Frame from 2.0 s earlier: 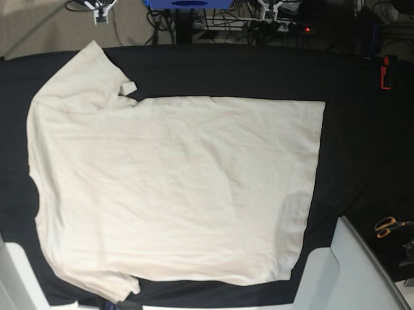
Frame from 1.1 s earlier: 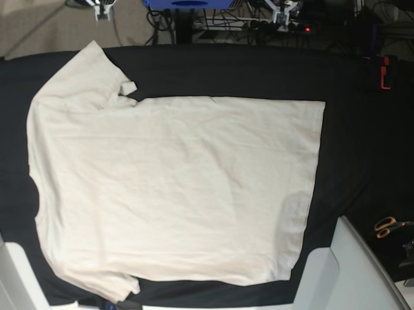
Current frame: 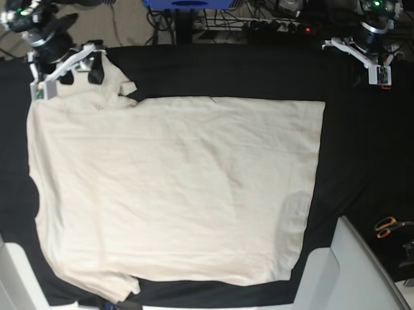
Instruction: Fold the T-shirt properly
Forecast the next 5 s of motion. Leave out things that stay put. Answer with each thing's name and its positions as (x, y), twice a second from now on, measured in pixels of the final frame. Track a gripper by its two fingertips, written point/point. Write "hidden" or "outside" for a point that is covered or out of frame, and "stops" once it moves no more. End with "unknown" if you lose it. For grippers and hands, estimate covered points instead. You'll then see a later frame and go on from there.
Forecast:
cream T-shirt: (167, 181) (167, 181) (167, 181) (167, 181) (167, 181) (167, 181) (167, 181) (167, 181) (164, 182) (166, 189) (166, 197)
robot's left gripper: (354, 83)/(354, 83) (369, 79)/(368, 79) (369, 78)/(369, 79) (369, 77)/(368, 77) (365, 75)/(365, 75) (360, 90)/(349, 97) (329, 104)/(318, 110) (320, 111)/(314, 116) (294, 113)/(293, 114) (301, 129)/(301, 130) (298, 156)/(297, 156)
robot's right gripper: (97, 88)/(72, 88) (81, 83)/(64, 77) (76, 76)/(61, 69) (72, 71)/(57, 63) (84, 73)/(79, 71) (82, 68)/(82, 68) (78, 69)/(78, 69) (79, 68)/(78, 68) (79, 76)/(79, 75) (59, 121)/(58, 121) (44, 162)/(43, 161)

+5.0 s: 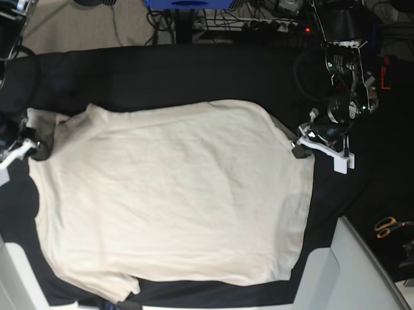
cream T-shirt: (166, 197) (166, 208) (166, 211) (166, 213) (166, 214) (166, 216) (166, 218) stops
robot's left gripper: (298, 156)/(297, 156) (300, 182)/(299, 183) (304, 186)/(303, 187) (304, 189)/(303, 189) (307, 196)/(306, 196) (311, 199)/(310, 200) (316, 205)/(315, 205) (315, 204)/(314, 204) (339, 222)/(316, 231) (349, 159)/(327, 165) (343, 149)/(321, 155)
robot's right gripper: (44, 162)/(43, 161) (52, 189)/(52, 189) (64, 208)/(64, 207) (64, 220)/(64, 220) (66, 223)/(65, 223) (61, 225)/(60, 225) (59, 231)/(58, 231) (56, 234)/(55, 234) (42, 242)/(29, 232) (33, 165)/(32, 147) (29, 168)/(31, 150)

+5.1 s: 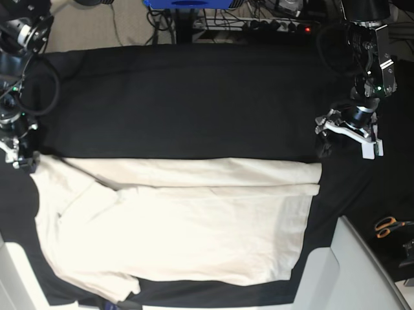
cream T-shirt: (167, 220) (167, 220) (167, 220) (168, 218) (170, 215) (172, 212) (169, 202) (167, 184) (168, 165) (170, 145) (170, 141)
robot's left gripper: (343, 149)/(321, 155) (340, 140)/(319, 148) (320, 158)/(302, 170) (311, 169)/(295, 183) (303, 167)/(303, 168) (308, 150)/(307, 151) (308, 139)/(308, 139) (308, 126)/(307, 126) (313, 106)/(312, 106) (321, 85)/(320, 85) (319, 80)/(318, 80)
robot's right gripper: (27, 171)/(29, 153) (27, 162)/(27, 161) (27, 162)/(27, 161) (29, 163)/(30, 162) (32, 161)/(32, 160) (22, 167)/(22, 166) (17, 150)/(17, 149) (10, 135)/(10, 134) (6, 108)/(5, 107) (9, 87)/(9, 86) (9, 87)/(9, 86)

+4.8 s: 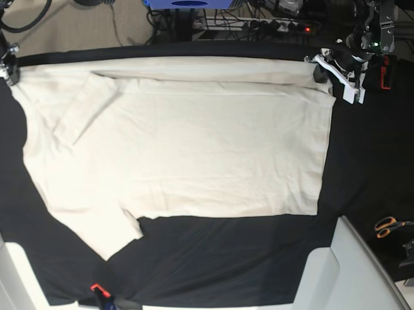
cream T-shirt: (170, 141) (170, 141) (171, 141) (171, 141) (171, 141) (171, 141) (171, 141) (172, 140) (174, 140) (180, 139) (181, 139)
robot's left gripper: (320, 80)/(319, 80) (319, 80)/(319, 80) (352, 72)/(333, 75) (387, 122)/(368, 127) (364, 143)/(344, 144) (364, 136)/(344, 137) stops
robot's right gripper: (9, 86)/(9, 85) (9, 88)/(8, 83) (12, 83)/(8, 68) outside (28, 195)/(14, 186) (39, 183)/(25, 178) (42, 184)/(41, 184) (39, 180)/(39, 180) (40, 175)/(40, 174) (67, 155)/(66, 155) (92, 151)/(77, 150)

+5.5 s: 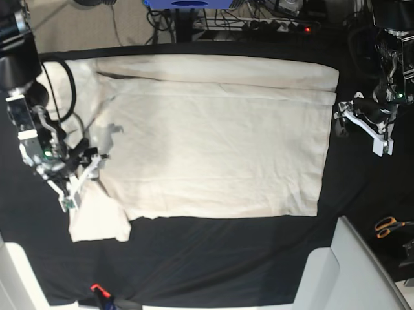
robot's left gripper: (359, 133)/(339, 134) (360, 126)/(340, 128) (360, 126)/(341, 128) (360, 125)/(341, 128) (360, 126)/(341, 128) (360, 126)/(341, 128) (364, 141)/(346, 142) (354, 178)/(327, 186) (331, 192)/(302, 199) (308, 183)/(298, 186) (311, 161)/(311, 161)
robot's right gripper: (97, 181)/(78, 183) (93, 185)/(80, 187) (77, 177)/(64, 177) (61, 182)/(48, 184) (68, 179)/(55, 181) (65, 175)/(64, 176) (66, 185)/(65, 185) (62, 186)/(61, 186) (61, 181)/(60, 181) (63, 185)/(62, 185) (63, 183)/(62, 184)

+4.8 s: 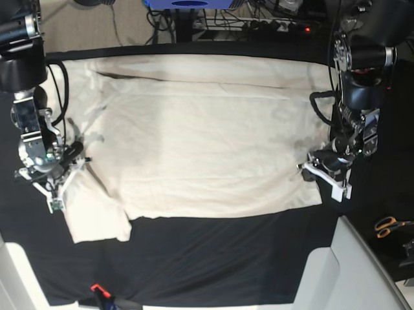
robot's left gripper: (307, 171)/(306, 171) (325, 152)/(324, 152) (339, 155)/(317, 158) (343, 177)/(320, 184) (338, 183)/(316, 192) (311, 189)/(310, 189) (324, 208)/(324, 208) (325, 216)/(324, 216) (327, 216)/(327, 216) (329, 216)/(328, 216) (325, 214)/(324, 214)
robot's right gripper: (63, 184)/(62, 184) (64, 181)/(62, 181) (63, 181)/(62, 181) (63, 180)/(62, 180) (63, 180)/(62, 180) (63, 180)/(62, 180) (49, 203)/(48, 203) (41, 204)/(40, 204) (44, 196)/(43, 196) (55, 211)/(31, 216) (76, 193)/(76, 193)

